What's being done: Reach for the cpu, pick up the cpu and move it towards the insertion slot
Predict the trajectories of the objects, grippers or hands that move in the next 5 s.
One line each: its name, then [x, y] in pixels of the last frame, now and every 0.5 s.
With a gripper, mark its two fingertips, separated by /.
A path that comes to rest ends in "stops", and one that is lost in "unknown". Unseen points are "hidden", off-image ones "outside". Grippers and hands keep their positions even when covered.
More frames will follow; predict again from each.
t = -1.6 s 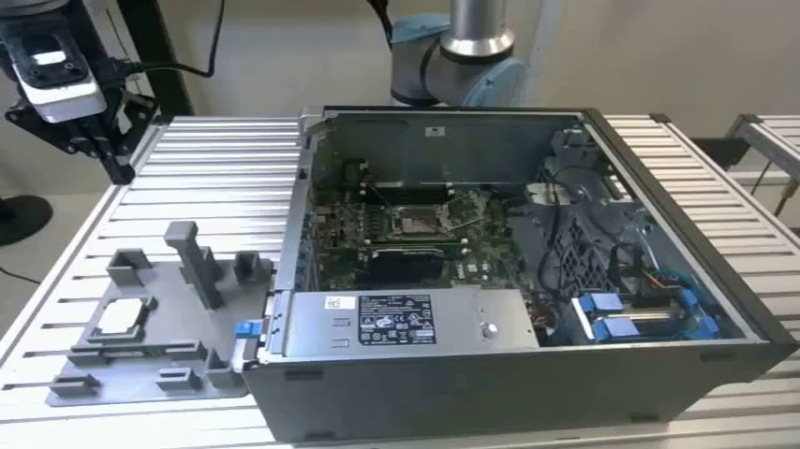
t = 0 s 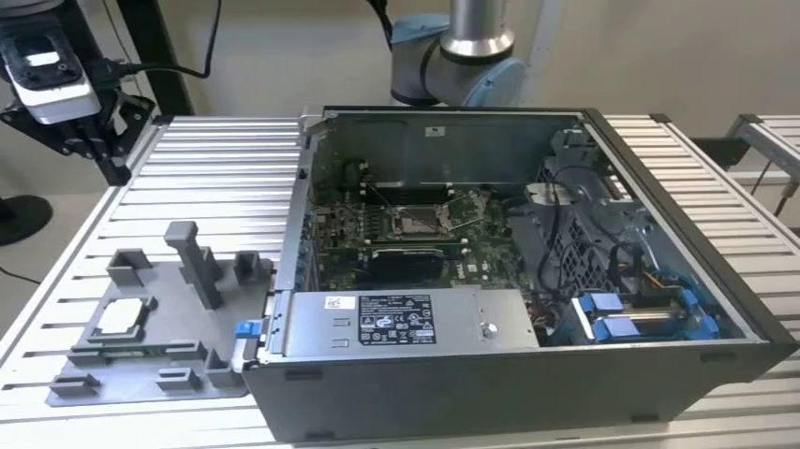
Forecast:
gripper: [120, 177]/[120, 177] [113, 181]/[113, 181] [106, 185]/[106, 185] [99, 189]/[99, 189] [93, 193]/[93, 193] [84, 199]/[84, 199] [74, 204]/[74, 204] [66, 209]/[66, 209] stops

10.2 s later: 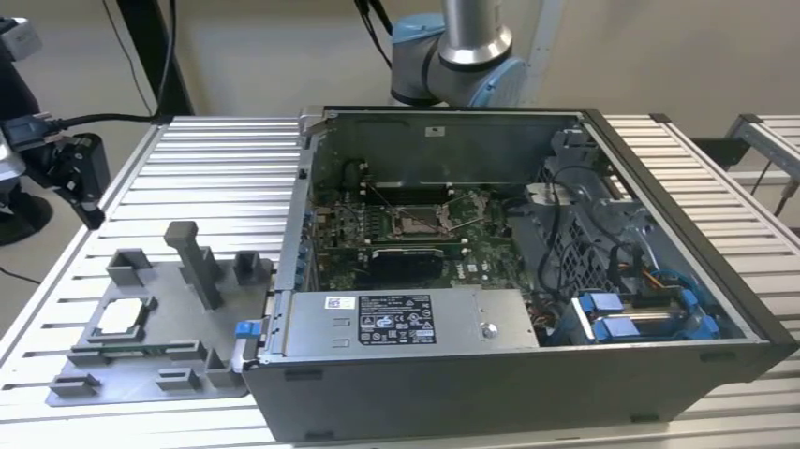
gripper: [70, 224]/[70, 224] [71, 227]/[71, 227] [73, 229]/[73, 229] [74, 231]/[74, 231] [76, 233]/[76, 233] [77, 235]/[77, 235] [79, 237]/[79, 237] [80, 239]/[80, 239] stops

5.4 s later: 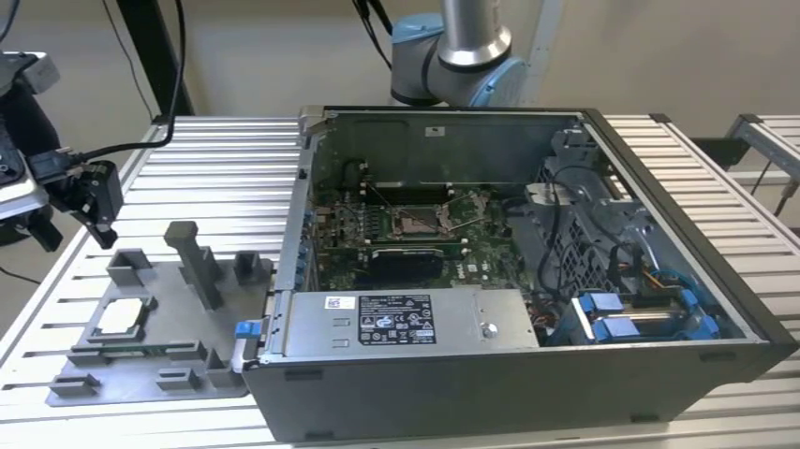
gripper: [83, 243]/[83, 243] [84, 245]/[84, 245] [87, 249]/[87, 249] [90, 254]/[90, 254] [93, 258]/[93, 258] [95, 261]/[95, 261] [97, 264]/[97, 264] [99, 267]/[99, 267] stops

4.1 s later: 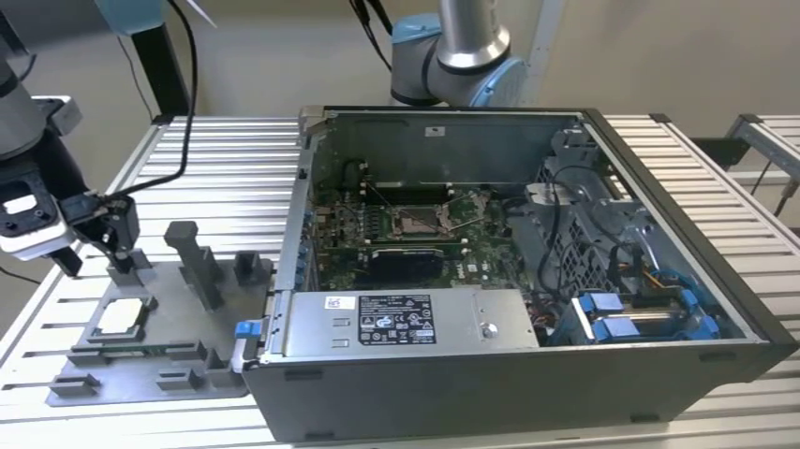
gripper: [100, 269]/[100, 269] [101, 270]/[101, 270] [102, 271]/[102, 271] [102, 272]/[102, 272] [103, 273]/[103, 273] [104, 276]/[104, 276] [105, 279]/[105, 279] [108, 283]/[108, 283] [109, 286]/[109, 286] [111, 289]/[111, 289] [114, 293]/[114, 293]

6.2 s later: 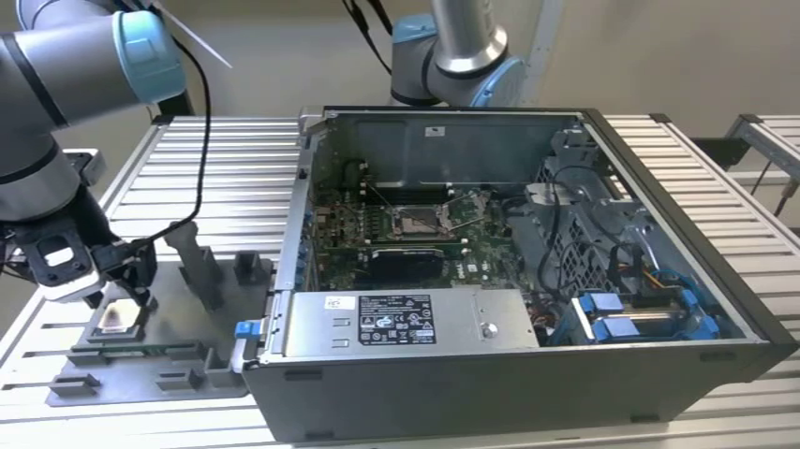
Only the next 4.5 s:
gripper: [118, 301]/[118, 301] [118, 305]/[118, 305] [119, 308]/[119, 308] [120, 311]/[120, 311] [120, 313]/[120, 313] [121, 315]/[121, 315] [121, 315]/[121, 315] [121, 315]/[121, 315] [153, 308]/[80, 311] [121, 315]/[121, 315]

